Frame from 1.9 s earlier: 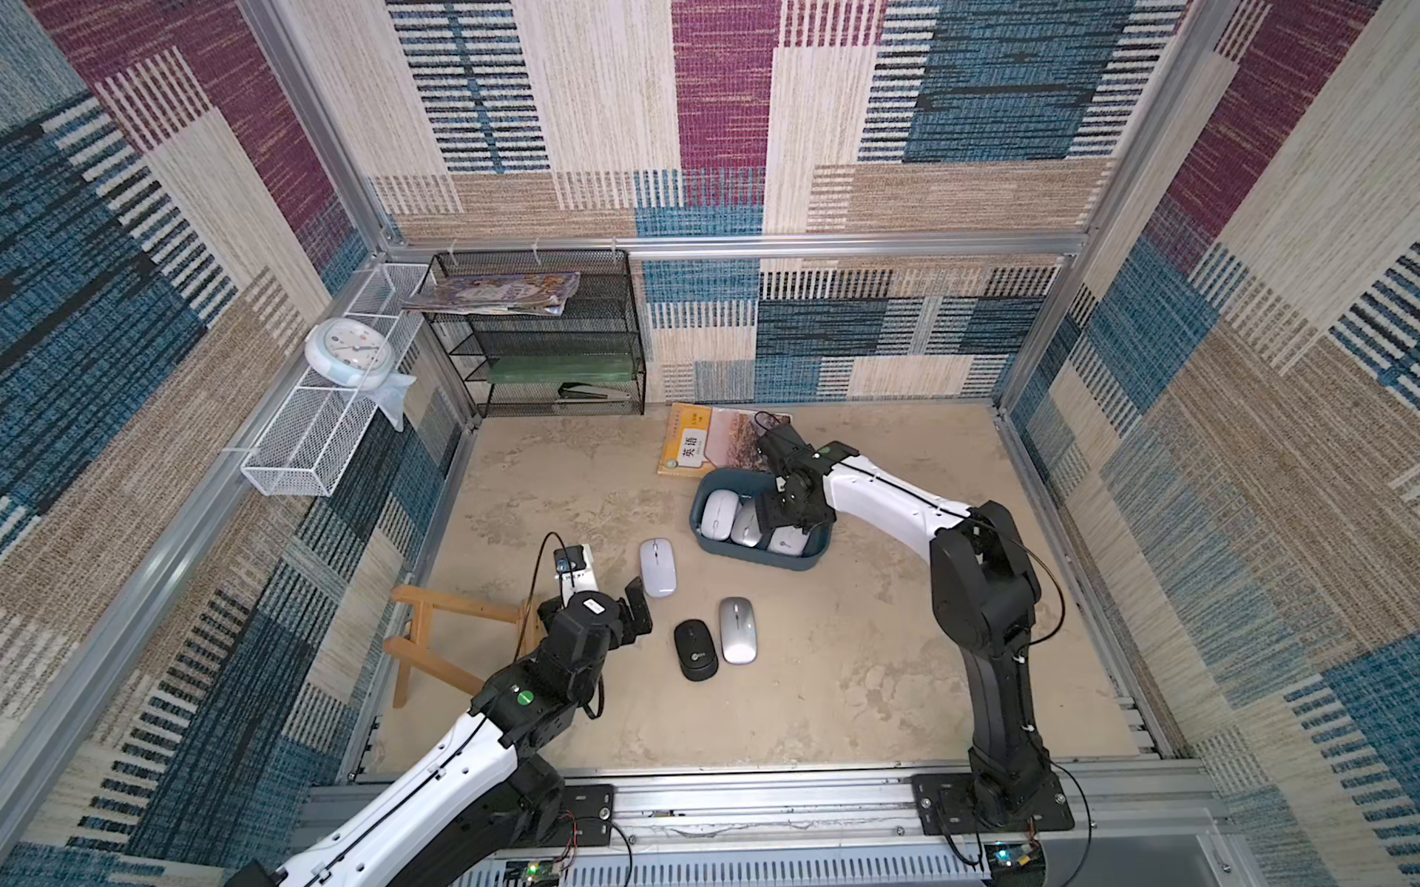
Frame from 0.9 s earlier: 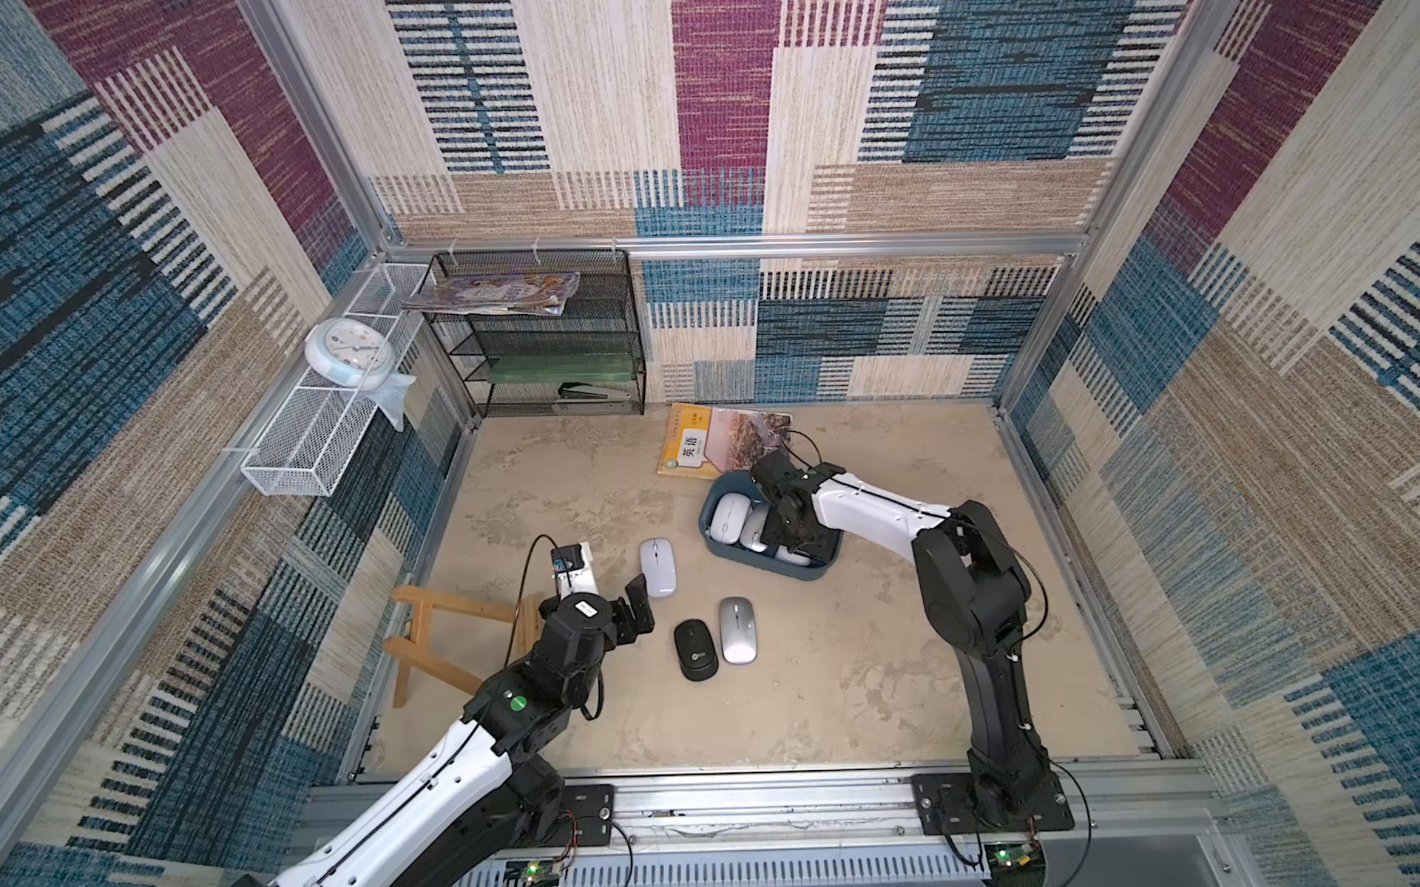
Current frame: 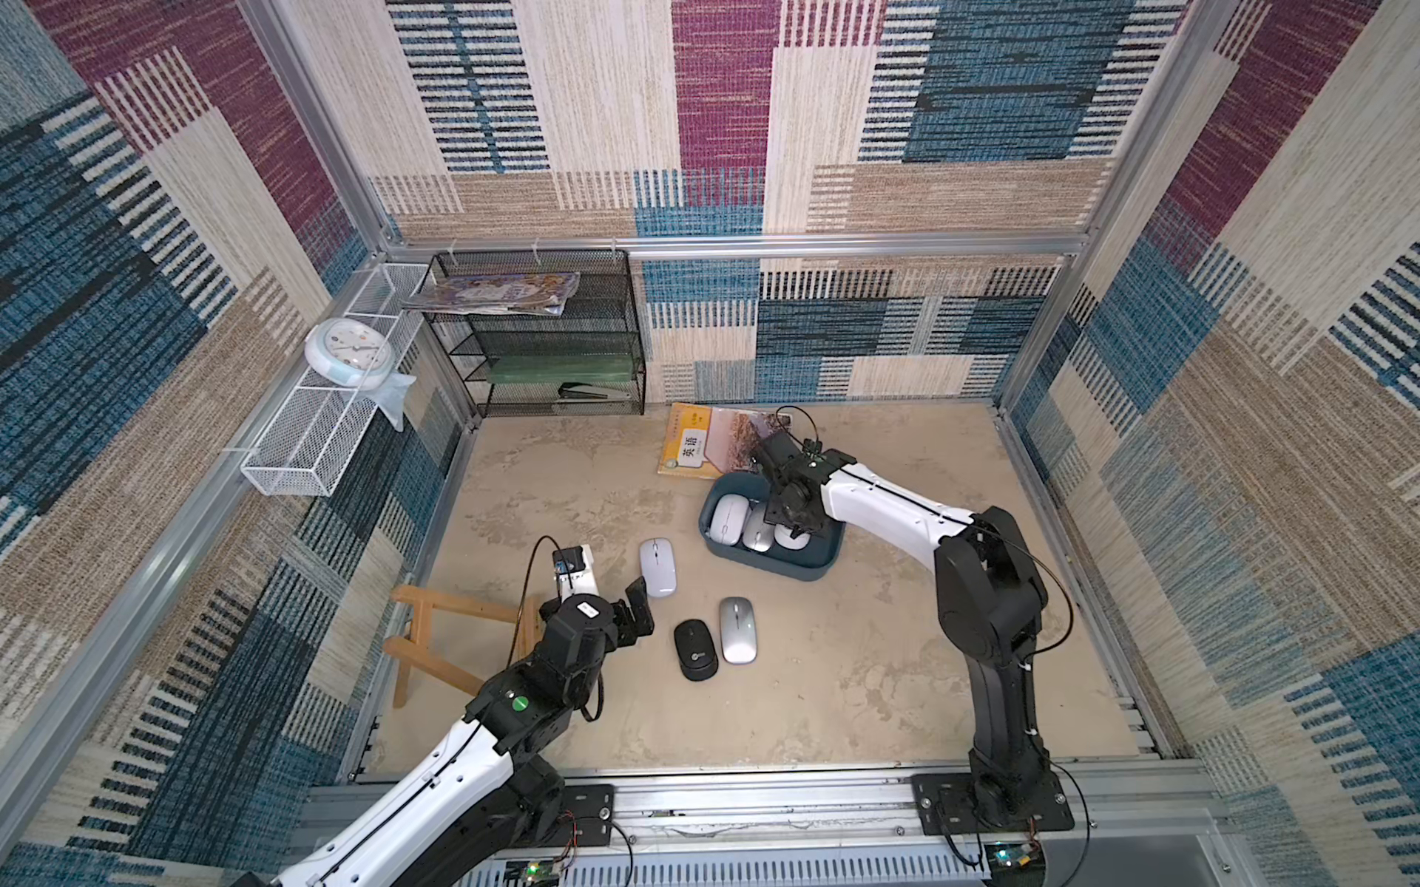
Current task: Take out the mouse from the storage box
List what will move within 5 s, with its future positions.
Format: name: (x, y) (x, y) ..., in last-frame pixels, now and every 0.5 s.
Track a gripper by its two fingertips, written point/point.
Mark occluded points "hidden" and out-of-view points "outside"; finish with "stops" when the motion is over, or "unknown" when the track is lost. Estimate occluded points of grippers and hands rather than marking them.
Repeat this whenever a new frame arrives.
pale pink mouse: (792, 528) (792, 546) (792, 599) (797, 629) (801, 617) (799, 612) stops
robot's left gripper: (582, 591)/(642, 581) (584, 590)/(644, 580) (583, 589)/(643, 579) (558, 589)/(620, 574) (554, 590)/(617, 573) (553, 591)/(615, 574) (559, 592)/(621, 577) (576, 591)/(637, 579) (670, 539)/(720, 534) (738, 518)/(782, 518) (743, 516)/(790, 520)
robot's right gripper: (780, 514)/(812, 521) (776, 530)/(811, 532) (768, 589)/(803, 584) (776, 625)/(809, 618) (782, 612)/(815, 605) (779, 580)/(811, 573) (779, 601)/(810, 595) (772, 595)/(817, 588) (821, 562)/(872, 555) (852, 594)/(904, 590) (846, 590)/(897, 586)

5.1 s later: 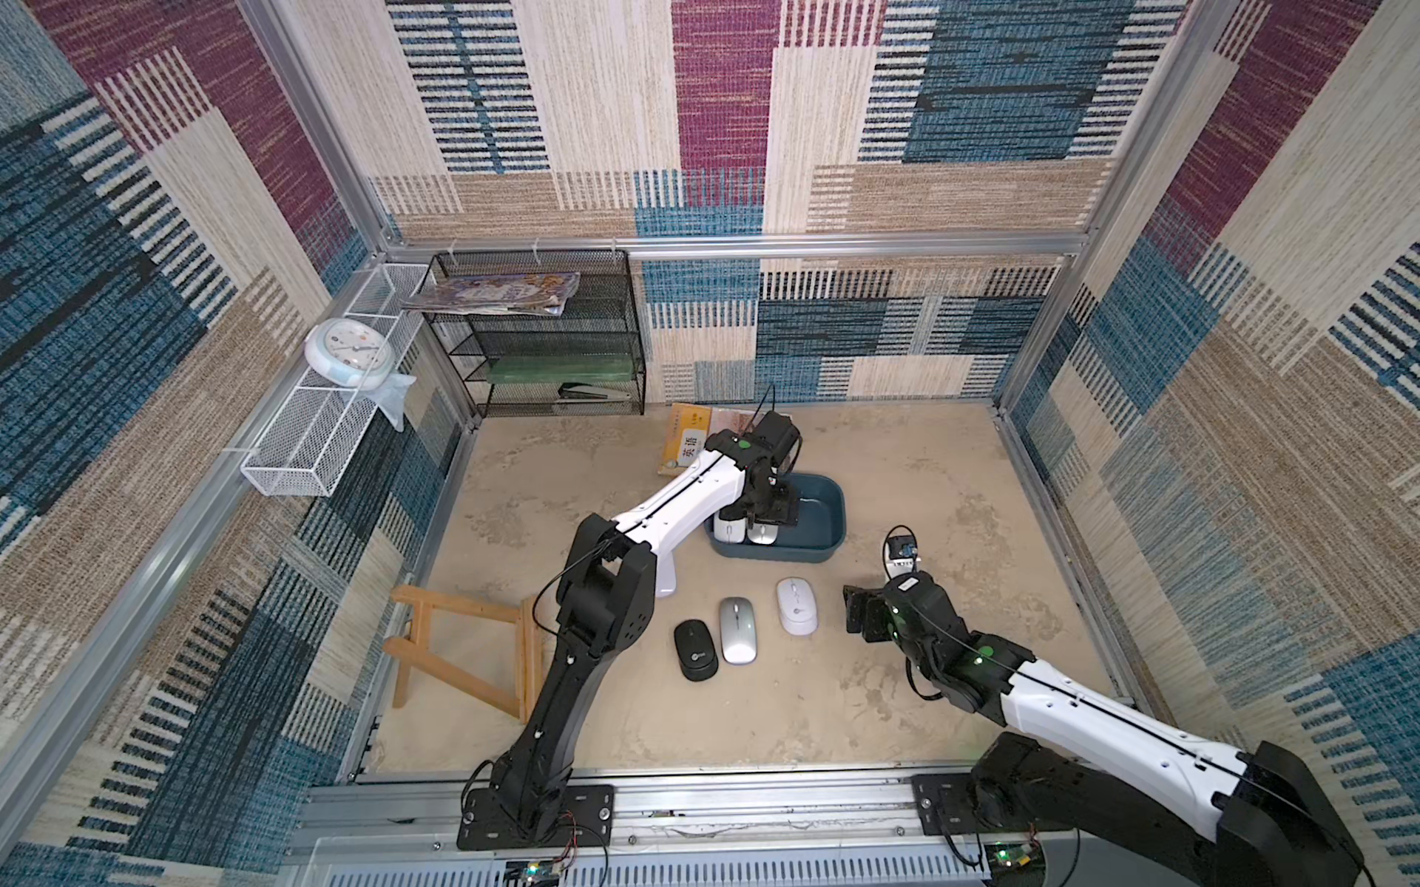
silver mouse: (763, 519) (764, 519) (772, 523) (768, 521) (774, 513) (805, 535) (844, 582) (853, 598) stops
robot's left gripper: (746, 515)/(791, 520) (751, 518)/(793, 523) (749, 524)/(791, 530) (755, 522)/(786, 527) (763, 511)/(796, 517) (787, 529)/(822, 539) (833, 581)/(871, 592) (838, 601)/(875, 610) (840, 604)/(878, 612) (839, 583)/(890, 593) (720, 562)/(772, 564)
robot's right gripper: (846, 589)/(897, 586) (846, 588)/(898, 585) (845, 588)/(897, 585) (844, 589)/(897, 585) (847, 586)/(900, 583) (885, 548)/(942, 558) (945, 537)/(1007, 557) (950, 546)/(1013, 565) (949, 547)/(1011, 567) (952, 547)/(1015, 568) (924, 540)/(988, 558)

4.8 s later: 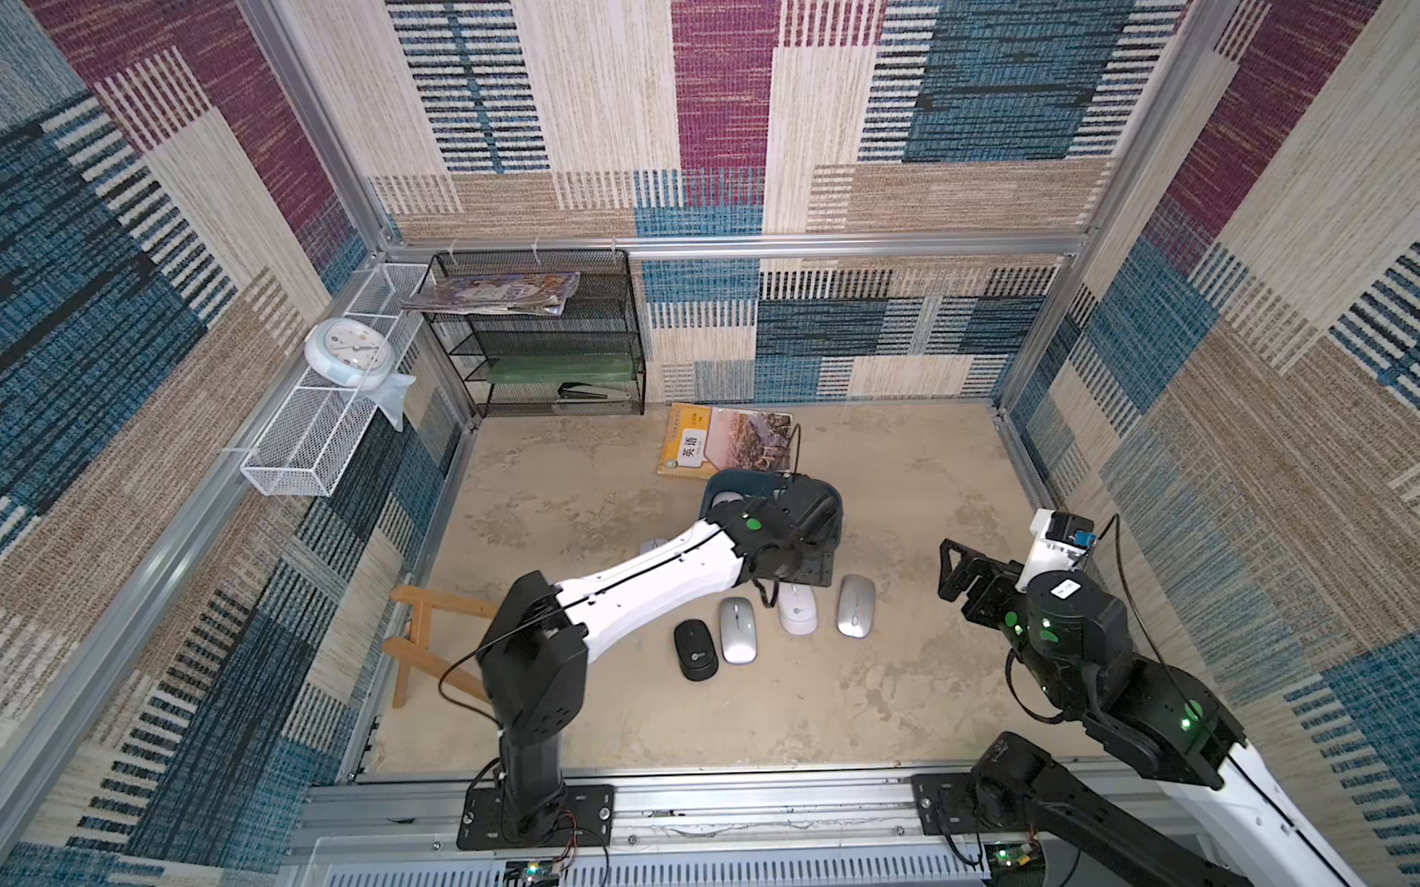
white mouse: (725, 517) (725, 517) (725, 517) (725, 517) (725, 517) (725, 517) (737, 518) (747, 519) (751, 512) (785, 505) (836, 515)
robot's left gripper: (773, 561)/(825, 567) (619, 575)/(678, 571) (577, 582)/(640, 574) stops
robot's right gripper: (943, 544)/(1006, 564) (846, 532)/(907, 540) (766, 510)/(822, 511) (741, 507)/(793, 507) (727, 517)/(776, 517) (713, 518)/(761, 517) (730, 522)/(770, 520) (725, 522)/(766, 518) (734, 516)/(763, 513) (759, 502)/(792, 499) (828, 505)/(863, 508)

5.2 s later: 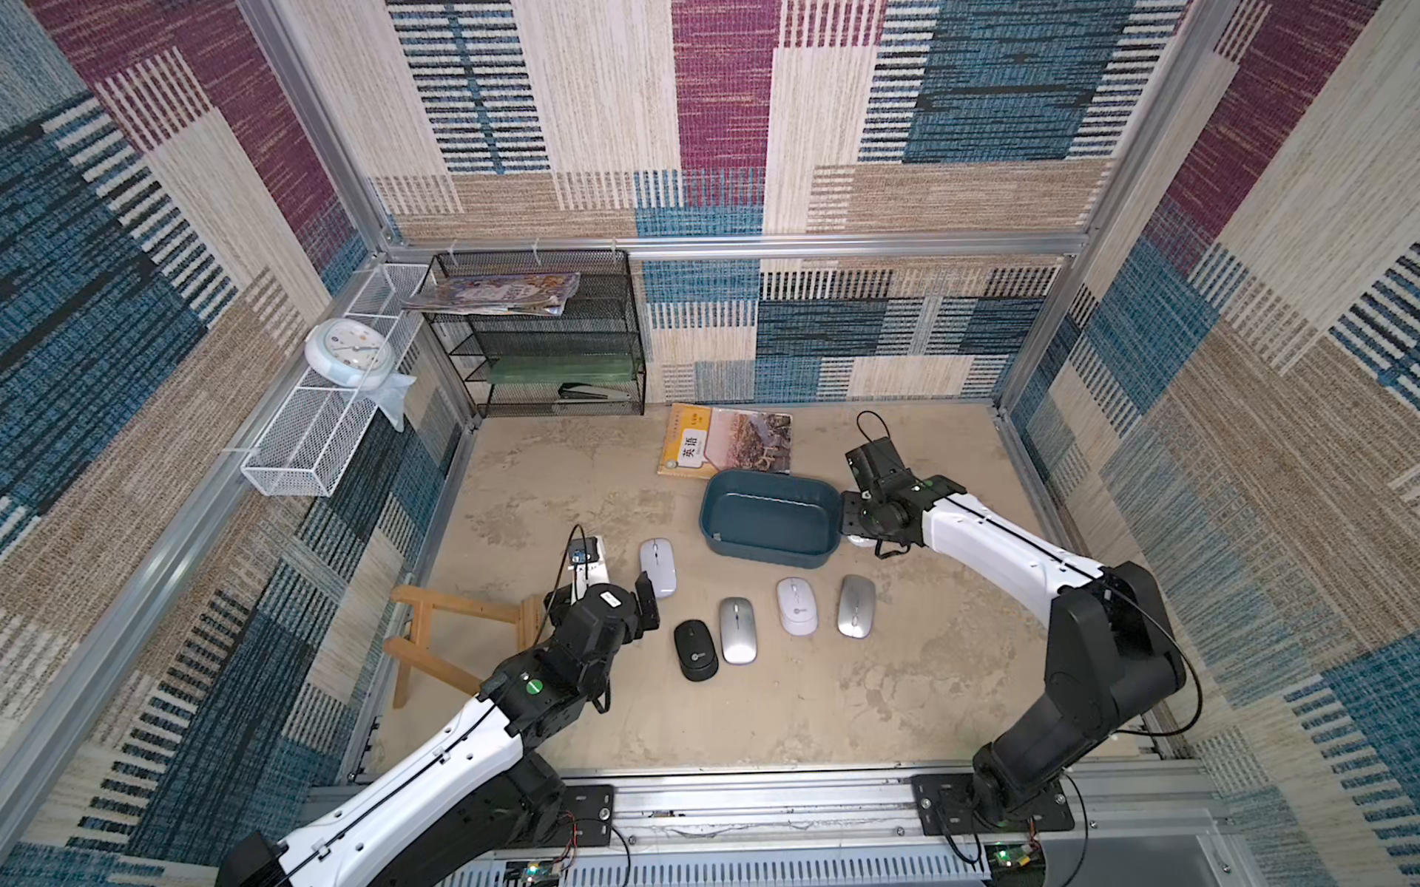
robot's left gripper: (581, 583)/(645, 575) (584, 581)/(646, 573) (585, 579)/(648, 572) (585, 579)/(647, 571) (583, 577)/(646, 569) (584, 577)/(646, 569) (586, 571)/(646, 560) (563, 500)/(630, 481) (533, 506)/(597, 489) (510, 543)/(569, 527) (527, 542)/(584, 536)
robot's right gripper: (845, 517)/(879, 521) (856, 530)/(888, 537) (857, 536)/(889, 543) (852, 528)/(895, 537) (859, 508)/(907, 519) (880, 498)/(933, 511) (898, 513)/(957, 526) (912, 483)/(975, 495) (928, 471)/(994, 483) (929, 489)/(995, 501) (925, 515)/(989, 526)

